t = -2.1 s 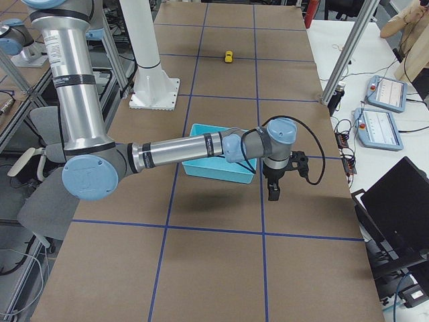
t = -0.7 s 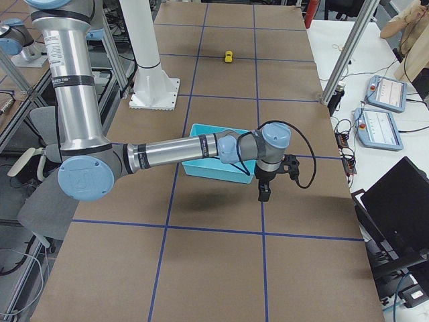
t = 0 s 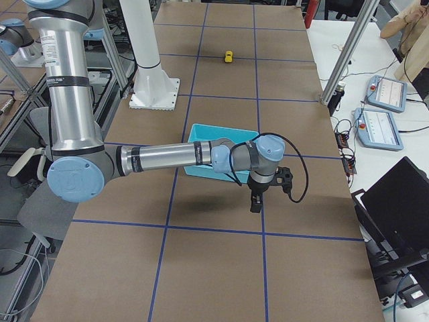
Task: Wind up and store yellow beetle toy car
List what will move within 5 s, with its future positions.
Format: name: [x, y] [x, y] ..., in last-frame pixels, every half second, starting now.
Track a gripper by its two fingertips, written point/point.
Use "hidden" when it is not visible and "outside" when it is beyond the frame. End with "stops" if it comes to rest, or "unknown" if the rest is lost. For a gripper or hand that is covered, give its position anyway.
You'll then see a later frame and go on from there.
robot's left gripper: outside outside outside/[225, 0] [230, 12]/[218, 15] [234, 28]/[220, 30] [234, 40]/[221, 41] [233, 48]/[221, 48] [235, 53]/[222, 53] [236, 55]/[223, 55] stops
robot's right gripper: [252, 190]/[253, 211] [252, 192]/[253, 213] [252, 192]/[252, 213] [251, 195]/[251, 216] [251, 196]/[251, 217] [251, 196]/[251, 217] [250, 197]/[250, 218] [251, 198]/[251, 219] [251, 198]/[251, 219] [252, 197]/[252, 218] [253, 195]/[253, 216]

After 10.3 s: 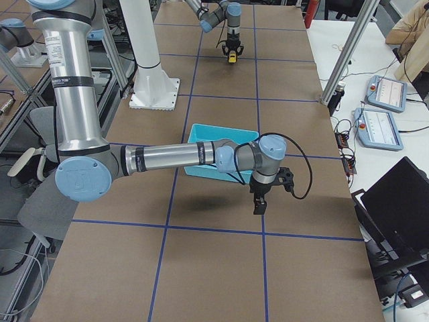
yellow beetle toy car: [233, 57] [232, 56] [231, 55] [230, 53] [228, 51] [228, 49] [227, 48] [228, 48] [227, 49] [220, 76] [213, 102]
robot's left gripper: [238, 61]/[231, 61] [238, 61]/[231, 61] [237, 59]/[230, 59] [235, 57]/[228, 56] [234, 55]/[227, 55] [232, 53]/[225, 52] [233, 51]/[226, 50] [233, 50]/[226, 50] [234, 51]/[226, 50] [236, 49]/[225, 47] [238, 46]/[226, 44]

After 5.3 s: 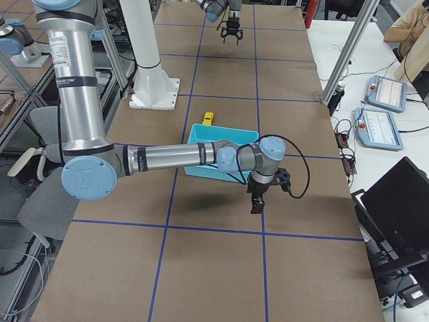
robot's left gripper: [238, 45]/[226, 44] [242, 40]/[230, 40] [250, 30]/[240, 32] [262, 8]/[255, 12] outside outside outside outside outside stops
robot's right gripper: [249, 194]/[253, 213] [249, 193]/[253, 213] [255, 185]/[259, 203] [261, 168]/[259, 185] [260, 138]/[249, 149] [254, 114]/[242, 123] [241, 108]/[226, 112] [229, 116]/[214, 114] [219, 118]/[204, 114] [212, 121]/[196, 118] [209, 128]/[193, 125]

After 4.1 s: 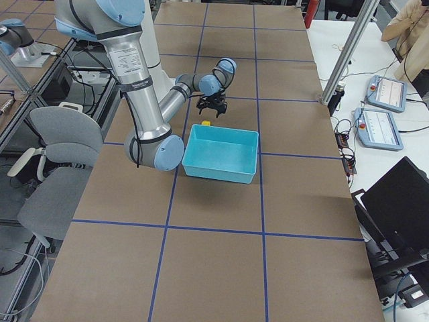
yellow beetle toy car: [205, 127] [205, 127] [205, 127] [205, 127] [205, 127] [204, 126] [205, 123] [207, 119] [211, 122] [218, 130] [225, 137]
robot's right gripper: [216, 118]/[201, 114] [211, 124]/[195, 120] [209, 128]/[193, 125] [211, 127]/[195, 125] [210, 128]/[194, 127] [208, 129]/[198, 128] [207, 126]/[199, 126] [208, 121]/[200, 120] [217, 116]/[209, 116] [234, 116]/[225, 117] [228, 131]/[220, 134]

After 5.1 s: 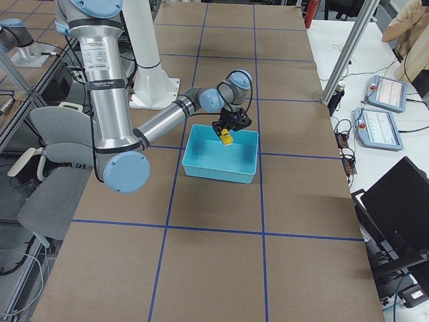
yellow beetle toy car: [226, 138] [224, 145] [222, 153] [221, 158] [222, 158] stops
robot's right gripper: [226, 132]/[219, 136] [218, 146]/[213, 152] [219, 152]/[216, 158] [221, 157]/[219, 164] [222, 154]/[220, 161] [224, 157]/[223, 164] [224, 155]/[223, 163] [228, 144]/[225, 158] [244, 130]/[242, 145] [268, 142]/[268, 157] [278, 170]/[283, 189]

